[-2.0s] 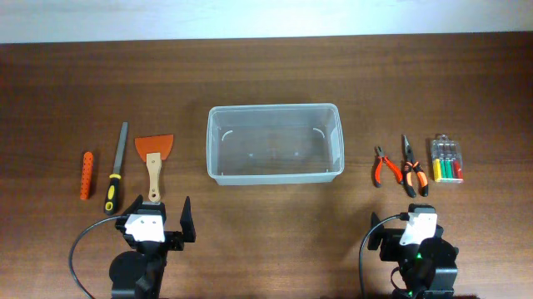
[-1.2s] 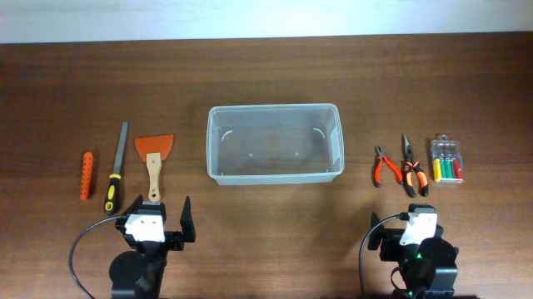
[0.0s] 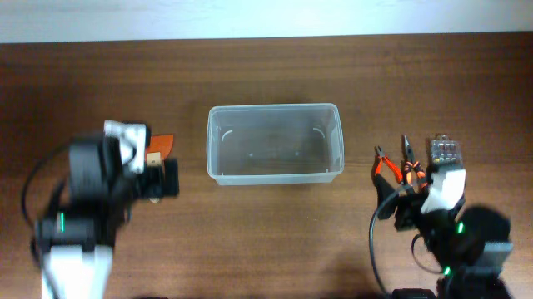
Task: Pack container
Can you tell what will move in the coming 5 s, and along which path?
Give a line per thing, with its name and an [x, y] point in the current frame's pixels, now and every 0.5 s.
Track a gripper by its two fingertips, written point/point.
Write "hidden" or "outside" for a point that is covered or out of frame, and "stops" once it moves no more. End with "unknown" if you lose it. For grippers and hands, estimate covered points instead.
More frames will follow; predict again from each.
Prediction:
orange scraper with wooden handle: [154, 163] [154, 163] [154, 163] [154, 163] [153, 153] [149, 143] [147, 141] [148, 114] [231, 102] [269, 127] [271, 143]
robot's left gripper: [127, 165]/[175, 165] [135, 147]/[177, 145] [125, 170]/[165, 164] [133, 175]/[167, 169] [153, 170]/[160, 169] [147, 161]/[150, 161] [145, 158]/[149, 157] [144, 132]/[147, 133] [211, 105]/[214, 108] [250, 132]/[250, 136] [241, 112]/[253, 146]
robot's right gripper: [378, 174]/[424, 167] [359, 156]/[397, 155] [378, 156]/[411, 170] [373, 167]/[405, 183] stops

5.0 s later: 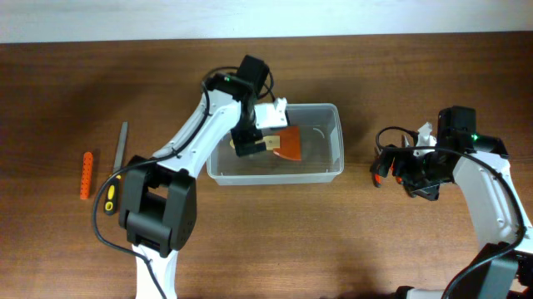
file with black and yellow handle: [117, 169] [117, 169] [117, 169] [117, 169] [118, 169] [121, 160] [168, 112] [245, 130] [277, 140] stops
robot's left gripper: [241, 112]/[253, 146] [117, 95]/[159, 113] [108, 181]/[136, 177] [109, 190]/[137, 186] [116, 189]/[126, 188] [122, 186]/[127, 186] [201, 92]/[205, 96] [264, 134]/[264, 138] [247, 111]/[258, 145] [70, 104]/[116, 111] [66, 174]/[97, 168]

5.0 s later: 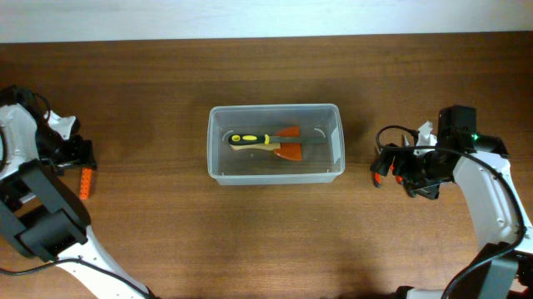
orange socket rail: [87, 175] [88, 172] [90, 168] [116, 153] [236, 90] [246, 160] stops
small red cutting pliers: [386, 167] [386, 167] [386, 167] [386, 167] [386, 167] [386, 167] [386, 167] [386, 167] [385, 167] [393, 157] [401, 147]
robot's left gripper: [66, 174]/[97, 168] [75, 173]/[99, 169] [89, 170]/[92, 169] [102, 126]/[106, 126] [252, 90]/[254, 93] [256, 149]/[259, 161] [239, 66]/[262, 101] [69, 78]/[120, 76] [26, 100]/[77, 88] stops
robot's right gripper: [373, 168]/[405, 185] [373, 168]/[405, 185] [372, 169]/[405, 186] [372, 169]/[405, 186] [372, 170]/[405, 187] [372, 170]/[405, 187] [382, 159]/[417, 174] [378, 173]/[406, 183] [370, 182]/[390, 186] [379, 174]/[380, 174] [389, 163]/[390, 164]

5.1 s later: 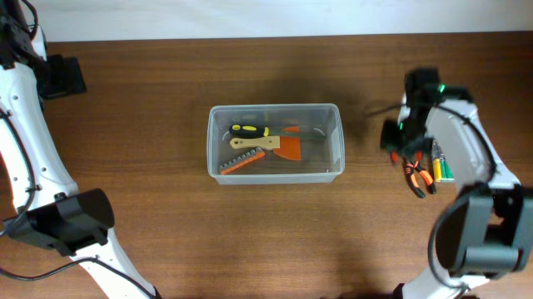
small red cutting pliers: [402, 145] hidden [293, 161] stops
robot's right gripper: [390, 147]/[391, 147] [282, 127]/[283, 127] [288, 167]/[293, 160] [331, 115]/[372, 97] [393, 150]/[431, 157] [393, 173]/[428, 179] [392, 180]/[422, 183] [394, 186]/[414, 188] [399, 184]/[405, 185] [400, 183]/[401, 183] [315, 112]/[315, 112]

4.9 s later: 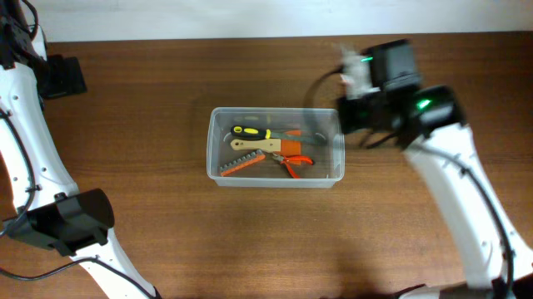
clear case of coloured screwdrivers: hidden [446, 159] [446, 159] [446, 159] [446, 159] [446, 159] [447, 160] [433, 148] [367, 96] [335, 130] [304, 164]
robot's right gripper: [338, 110]/[338, 110] [250, 164]/[250, 164] [265, 167]/[284, 144] [410, 105]/[458, 103] [439, 146]/[479, 159] [430, 156]/[466, 164] [432, 161]/[459, 168] [431, 146]/[453, 153] [316, 101]/[338, 86] [285, 165]/[304, 138] [272, 134]/[302, 108]

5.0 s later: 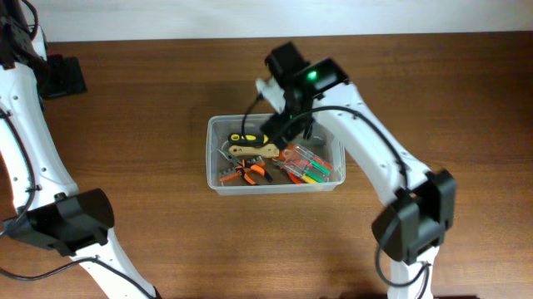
robot's left gripper: [27, 100]/[78, 88] [27, 100]/[78, 88] [27, 100]/[78, 88] [27, 101]/[78, 89] [27, 101]/[78, 89] [27, 101]/[78, 89] [27, 101]/[78, 89] [43, 94]/[101, 86] [59, 146]/[121, 137] [123, 202]/[171, 199] [142, 206]/[186, 206]
robot's right gripper: [272, 134]/[302, 108] [306, 59]/[357, 31] [465, 77]/outside [402, 190]/[454, 188] [377, 206]/[419, 206] [374, 208]/[415, 208] stops

